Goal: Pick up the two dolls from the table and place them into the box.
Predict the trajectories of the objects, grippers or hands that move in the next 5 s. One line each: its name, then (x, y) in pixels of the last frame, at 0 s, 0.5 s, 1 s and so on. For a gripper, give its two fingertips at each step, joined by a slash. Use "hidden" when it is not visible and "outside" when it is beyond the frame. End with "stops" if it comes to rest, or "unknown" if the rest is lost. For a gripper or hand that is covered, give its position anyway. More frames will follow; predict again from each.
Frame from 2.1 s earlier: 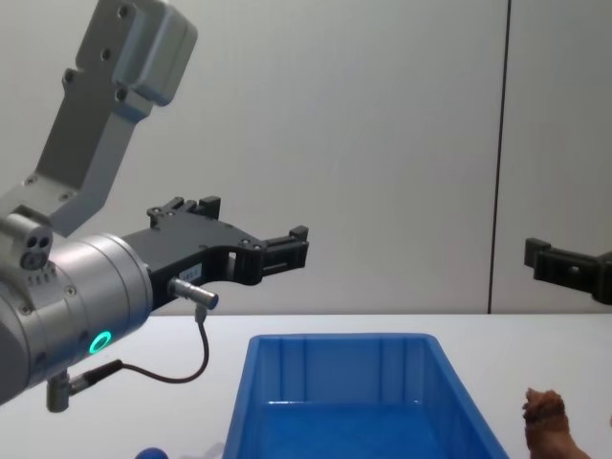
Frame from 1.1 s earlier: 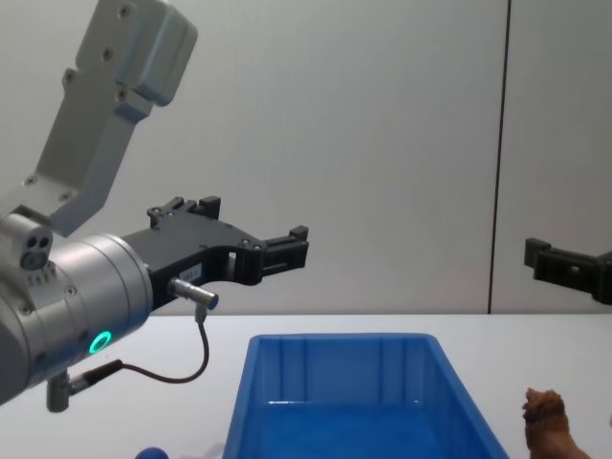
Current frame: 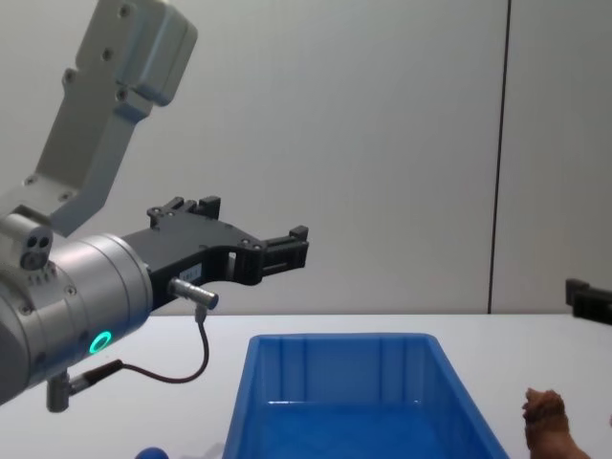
pink toy pig: (610, 423) (610, 423) (610, 423) (610, 423) (610, 423) (608, 435) (591, 366) (531, 312) (445, 324) (366, 399) (319, 444)
right gripper: (573, 294)/(610, 274) (575, 343)/(610, 324) (589, 393)/(610, 374) (600, 441)/(610, 422) outside outside (580, 393)/(598, 381) (509, 332)/(542, 321) (442, 321)/(484, 310) (410, 334)/(474, 321) (422, 344)/(502, 331)

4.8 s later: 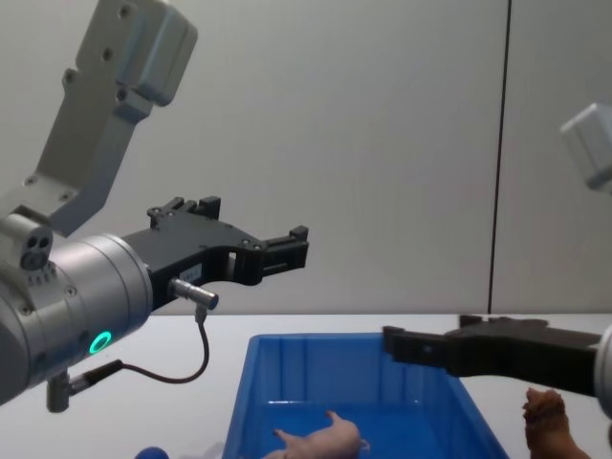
pink toy pig: (319, 444) (319, 444) (319, 444) (319, 444) (319, 444) (319, 444) (316, 443) (311, 442) stops
brown toy lion: (556, 436) (556, 436) (556, 436) (556, 436) (554, 436) (547, 404) (506, 395) (443, 416) (393, 433) stops
right gripper: (390, 341)/(468, 328) (469, 348)/(554, 334) (512, 385)/(601, 370) (521, 444)/(605, 430) outside (543, 413)/(580, 402) (503, 391)/(546, 376) (435, 354)/(489, 334) (390, 326)/(456, 302) (439, 334)/(515, 311) (488, 341)/(574, 320)

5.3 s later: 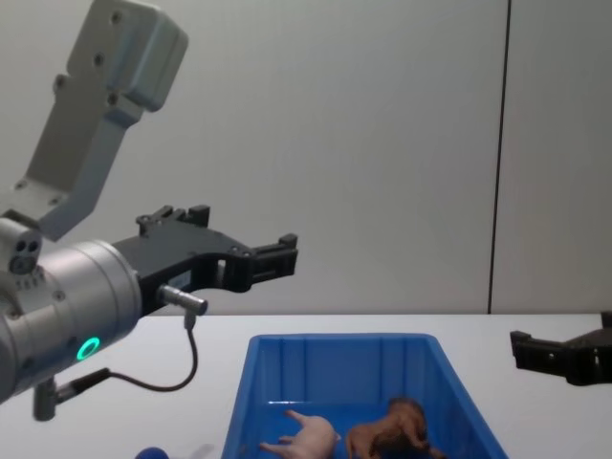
blue rounded toy: (151, 456) (151, 456) (151, 456) (151, 456) (151, 456) (150, 456) (151, 449) (162, 400) (213, 361) (308, 412) (384, 453)
left gripper: (201, 217)/(290, 253) (151, 272)/(241, 302) (100, 332)/(191, 357) (100, 383)/(186, 403) (99, 434)/(182, 450) (113, 452)/(171, 457) (128, 446)/(168, 449) (143, 387)/(180, 394) (188, 305)/(226, 314) (263, 254)/(309, 268) (323, 213)/(376, 231)
right gripper: (517, 346)/(609, 325) (525, 348)/(610, 327) (531, 349)/(610, 329) stops

